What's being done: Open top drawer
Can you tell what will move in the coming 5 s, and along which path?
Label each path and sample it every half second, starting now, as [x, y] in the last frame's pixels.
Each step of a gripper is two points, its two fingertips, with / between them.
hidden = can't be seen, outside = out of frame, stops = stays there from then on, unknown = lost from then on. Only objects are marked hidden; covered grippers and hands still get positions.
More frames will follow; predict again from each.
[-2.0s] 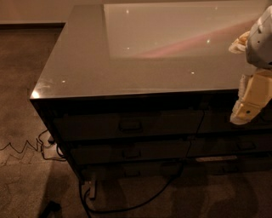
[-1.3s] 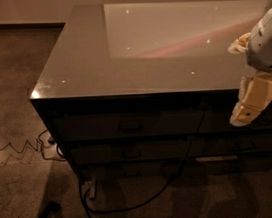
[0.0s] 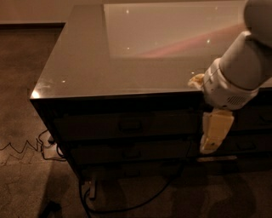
robot gripper with yellow fingers: [189, 84]/[205, 152] [180, 92]/[201, 160] [173, 96]/[198, 165] [159, 101]/[190, 171] [140, 103]/[174, 169] [138, 105]/[171, 168] [135, 109]/[165, 167] [133, 119]/[166, 174] [137, 123]/[171, 176] [139, 123]/[173, 173] [138, 122]/[172, 169]

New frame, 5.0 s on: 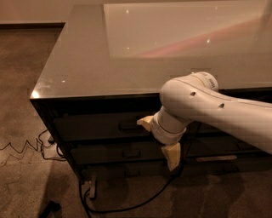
gray drawer with metal handle: [129, 125] [129, 125] [129, 125] [129, 125] [129, 125] [129, 125] [129, 125] [129, 130] [130, 136] stops
robot gripper with yellow fingers: [138, 122]/[172, 169] [142, 121]/[173, 168] [153, 115]/[177, 162] [160, 110]/[179, 155] [160, 107]/[176, 151] [159, 107]/[172, 148] [158, 109]/[165, 143] [159, 116]/[163, 141] [161, 129]/[164, 148] stops

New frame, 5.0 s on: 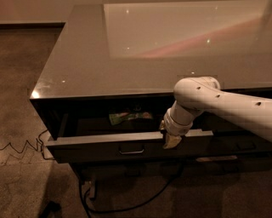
gray drawer with metal handle: [130, 136] [130, 138] [130, 141] [130, 142] [130, 142] [130, 143] [130, 146] [131, 153] stops
green chip bag: [130, 111] [130, 113] [130, 116] [130, 118] [130, 118] [131, 119] [131, 122] [132, 132] stops
robot gripper with yellow fingers: [161, 129]/[164, 147] [160, 131]/[171, 161] [160, 133]/[181, 180] [163, 134]/[184, 184] [164, 135]/[186, 186] [165, 139]/[185, 186] [168, 146]/[180, 182] [174, 161]/[183, 186] [175, 162]/[181, 183] stops

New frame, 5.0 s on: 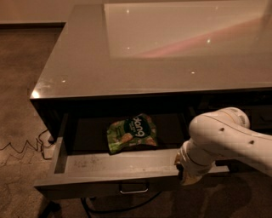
gray drawer with metal handle: [131, 154] [131, 155] [131, 155] [131, 155] [131, 155] [131, 155] [131, 155] [131, 152] [130, 145] [130, 142] [130, 149]
green chip bag: [132, 134] [132, 134] [132, 135] [132, 135] [132, 135] [132, 135] [132, 135] [132, 131] [131, 122] [131, 118] [131, 126]
robot gripper with yellow fingers: [176, 163]/[182, 184] [173, 153]/[192, 200] [172, 148]/[198, 207] [172, 144]/[199, 205] [170, 138]/[198, 196] [169, 133]/[196, 188] [167, 128]/[194, 180] [172, 134]/[192, 172] [178, 144]/[186, 159] [174, 137]/[181, 153] [174, 146]/[185, 168]

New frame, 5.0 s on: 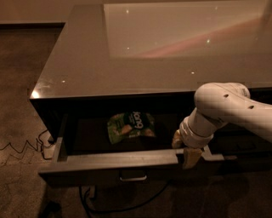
gray drawer with metal handle: [130, 149] [132, 158] [132, 158] [132, 158] [132, 158] [132, 158] [132, 158] [132, 158] [132, 159] [132, 160] [132, 163]
green chip bag: [131, 126] [133, 138] [133, 138] [133, 138] [133, 138] [133, 138] [133, 138] [133, 139] [133, 140] [133, 141] [133, 145]
robot gripper with yellow fingers: [174, 146]/[185, 168] [168, 133]/[195, 186] [169, 131]/[196, 185] [169, 128]/[195, 181] [170, 127]/[191, 172] [174, 139]/[183, 160] [177, 149]/[179, 154] [173, 155]/[176, 160] [173, 161]/[176, 166] [173, 166]/[176, 172] [174, 171]/[177, 177]

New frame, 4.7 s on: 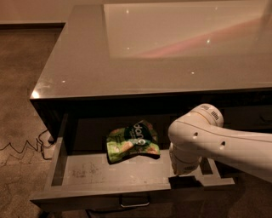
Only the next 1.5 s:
green chip bag: [133, 142] [133, 146] stops

